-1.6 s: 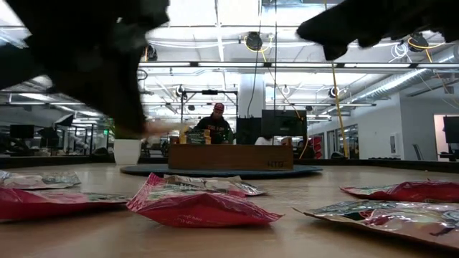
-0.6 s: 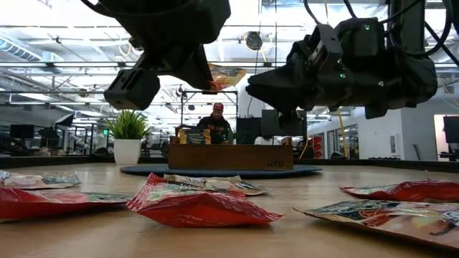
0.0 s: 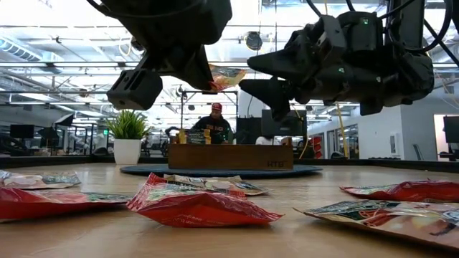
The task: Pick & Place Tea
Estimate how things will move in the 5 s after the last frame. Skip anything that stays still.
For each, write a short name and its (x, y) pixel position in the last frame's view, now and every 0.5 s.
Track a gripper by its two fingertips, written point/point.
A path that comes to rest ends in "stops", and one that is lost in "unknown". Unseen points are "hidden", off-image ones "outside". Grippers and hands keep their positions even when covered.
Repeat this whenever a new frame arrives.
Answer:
orange mango tea packet: (224, 77) (225, 79) (225, 81) (233, 81) (251, 80) (252, 74) (255, 68) (257, 66) (250, 71) (235, 76) (215, 99)
robot's left gripper: (210, 88)/(210, 89) (211, 91)/(210, 92) (213, 98)/(212, 100) (220, 131)/(218, 138) (229, 7)/(229, 4) (246, 39)/(248, 27) (245, 58)/(249, 47) (244, 59)/(248, 50) (259, 48)/(259, 41) (243, 61)/(243, 61) (203, 107)/(203, 107)
robot's right gripper: (243, 66)/(237, 85) (227, 80)/(225, 94) (227, 75)/(227, 75) (238, 74)/(238, 74) (256, 67)/(256, 67) (257, 65)/(257, 65) (259, 51)/(259, 51) (261, 48)/(261, 48) (260, 51)/(260, 51) (259, 50)/(259, 50) (261, 46)/(260, 48)

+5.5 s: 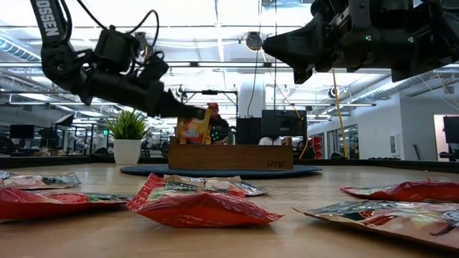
orange mango tea packet: (194, 127) (201, 143) (200, 141) (199, 143) stops
red tea packet: (407, 192) (407, 192) (407, 192) (407, 192) (407, 192) (407, 192) (407, 192) (409, 192) (418, 191) (413, 190) (412, 190)
robot's left gripper: (198, 115)/(198, 115) (207, 133)/(207, 133) (208, 123)/(208, 123) (203, 131)/(205, 131) (200, 75)/(203, 70) (149, 23)/(145, 11) (133, 50)/(126, 39) stops
robot's right gripper: (260, 44)/(260, 46) (260, 45)/(260, 46) (261, 47)/(260, 49) (261, 47)/(260, 51) (262, 48)/(260, 53) (263, 45)/(261, 50) (302, 15)/(293, 20) outside/(455, 69) outside outside outside

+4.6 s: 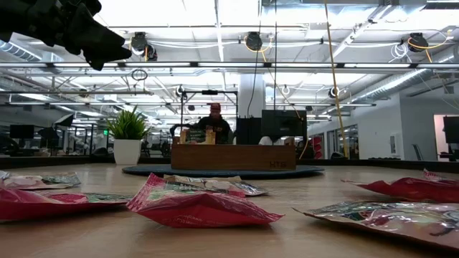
beige vanilla tea packet: hidden hidden (298, 66) (277, 68) (251, 71) (230, 74) (227, 75) (227, 77) (226, 73) (226, 65) (230, 61)
robot's left gripper: (134, 53)/(127, 42) (134, 53)/(127, 42) (134, 53)/(127, 42) (137, 49)/(130, 40) (171, 39)/(168, 30) (207, 51)/(211, 42) (228, 64)/(234, 57) (225, 73)/(232, 65) (230, 68)/(230, 68) (226, 51)/(226, 51) (230, 43)/(230, 43)
robot's right gripper: outside outside (313, 68)/(313, 68) (251, 75)/(251, 75) (228, 77)/(228, 76) (223, 84)/(223, 84) (223, 85)/(223, 84) (226, 86)/(226, 85) (225, 85)/(226, 84) (234, 96)/(236, 94) (261, 58)/(261, 60)

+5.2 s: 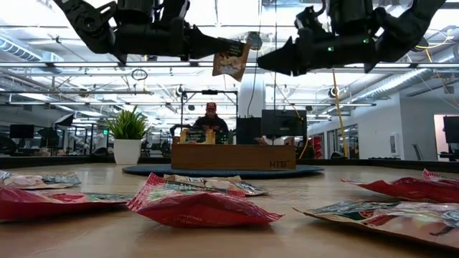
beige vanilla tea packet: (231, 60) (229, 62) (229, 64) (232, 68) (240, 81) (256, 110) (266, 131) (267, 141) (269, 145) stops
robot's left gripper: (230, 44)/(230, 44) (229, 48)/(229, 48) (229, 49)/(229, 49) (229, 49)/(229, 49) (228, 53)/(228, 53) (222, 72)/(223, 72) stops
robot's right gripper: (254, 58)/(255, 62) (239, 45)/(238, 51) (237, 49)/(237, 52) (238, 56)/(238, 56) (254, 86)/(254, 86) (270, 110)/(270, 110) (276, 121)/(276, 121) (273, 125)/(273, 125) (272, 131)/(272, 131) (270, 128)/(272, 127) (268, 80)/(268, 77)

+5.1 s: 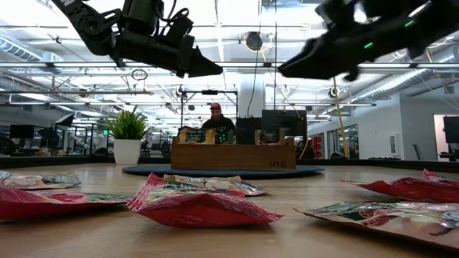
beige vanilla tea packet: hidden hidden hidden hidden hidden (364, 72) (279, 86) (267, 83) (258, 81) stops
robot's left gripper: (223, 70)/(223, 70) (223, 70)/(223, 70) (223, 70)/(223, 70) (223, 70)/(223, 70) (223, 70)/(223, 70) (223, 70)/(223, 70) (224, 57)/(225, 56) (236, 57)/(237, 53) (252, 68)/(258, 58) (252, 72)/(256, 65) (251, 72)/(255, 66)
robot's right gripper: (280, 73)/(277, 71) outside/(425, 81) outside outside outside (369, 81)/(368, 80) (281, 98)/(281, 98) (257, 85)/(257, 85) (256, 90)/(256, 89) (258, 87)/(259, 87) (258, 84)/(258, 84)

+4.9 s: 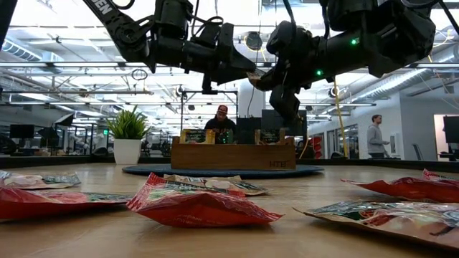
beige vanilla tea packet: (258, 79) (257, 76) (256, 72) (256, 67) (256, 66) (259, 75) (267, 90) (274, 105) (273, 122) (268, 128) (271, 129)
robot's left gripper: (250, 72)/(255, 66) (258, 62)/(258, 61) (254, 55)/(254, 55) (257, 45)/(257, 45) (257, 52)/(257, 52) (257, 55)/(257, 55) (258, 50)/(258, 50) (242, 30)/(243, 29) (234, 47)/(236, 46) (233, 52)/(234, 51) (233, 51)/(235, 50)
robot's right gripper: (258, 84)/(258, 84) (254, 81)/(254, 80) (253, 89)/(256, 85) (273, 54)/(273, 53) (260, 66)/(260, 64) (254, 59)/(254, 60) (271, 75)/(271, 75) (283, 91)/(283, 91) (273, 118)/(273, 118) (271, 123)/(271, 123) (278, 129)/(278, 129)

